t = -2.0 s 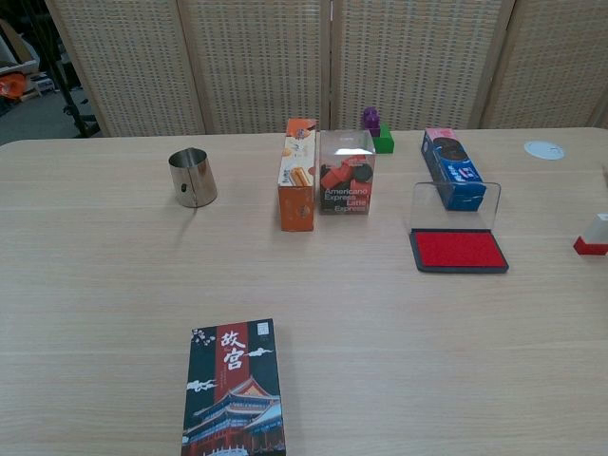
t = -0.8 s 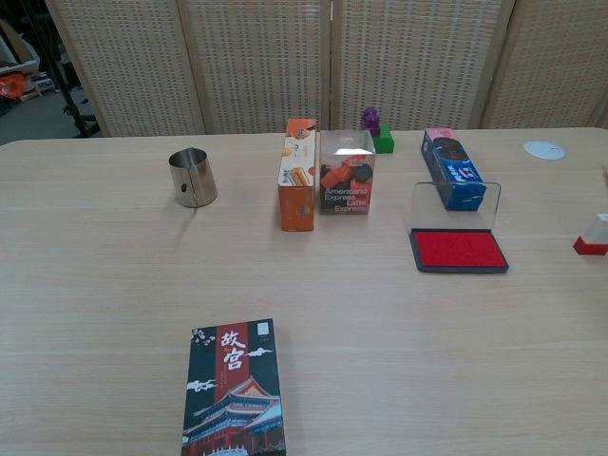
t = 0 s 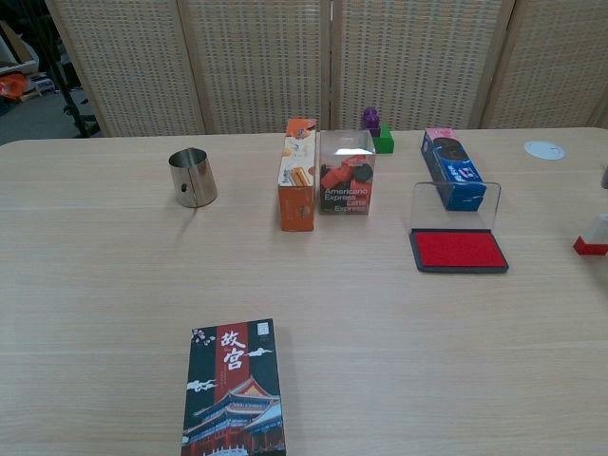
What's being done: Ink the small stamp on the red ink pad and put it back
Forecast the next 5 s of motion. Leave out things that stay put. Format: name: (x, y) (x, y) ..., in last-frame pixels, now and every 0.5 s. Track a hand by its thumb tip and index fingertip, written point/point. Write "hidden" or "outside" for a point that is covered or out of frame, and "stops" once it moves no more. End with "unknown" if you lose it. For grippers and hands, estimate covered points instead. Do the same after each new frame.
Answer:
small white and red stamp: (596, 236) (596, 236) (596, 236) (596, 236) (596, 236) (596, 236) (592, 234) (523, 190) (471, 203) (453, 220) (457, 232)
grey robot hand: (606, 207)/(605, 186) outside outside (606, 229)/(604, 210) (606, 228)/(603, 212) (606, 227)/(604, 213) (606, 224)/(600, 211) (538, 179)/(530, 165) (482, 193)/(475, 180) (460, 211)/(455, 197) (463, 223)/(458, 210)

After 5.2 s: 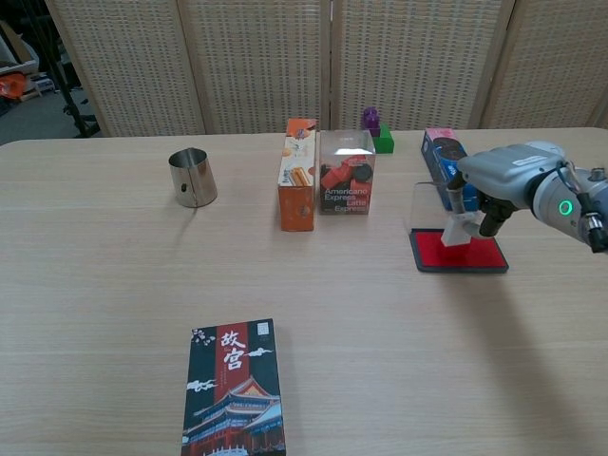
small white and red stamp: (458, 235) (462, 238) (462, 238) (462, 239) (465, 232) (495, 192) (560, 211) (582, 237) (582, 244) stops
grey robot hand: (465, 225)/(460, 213) (470, 230)/(464, 216) (469, 233)/(463, 218) (467, 236)/(460, 219) (469, 229)/(463, 212) (503, 187)/(497, 170) (569, 206)/(564, 189) (592, 233)/(587, 216) (593, 240)/(587, 224) stops

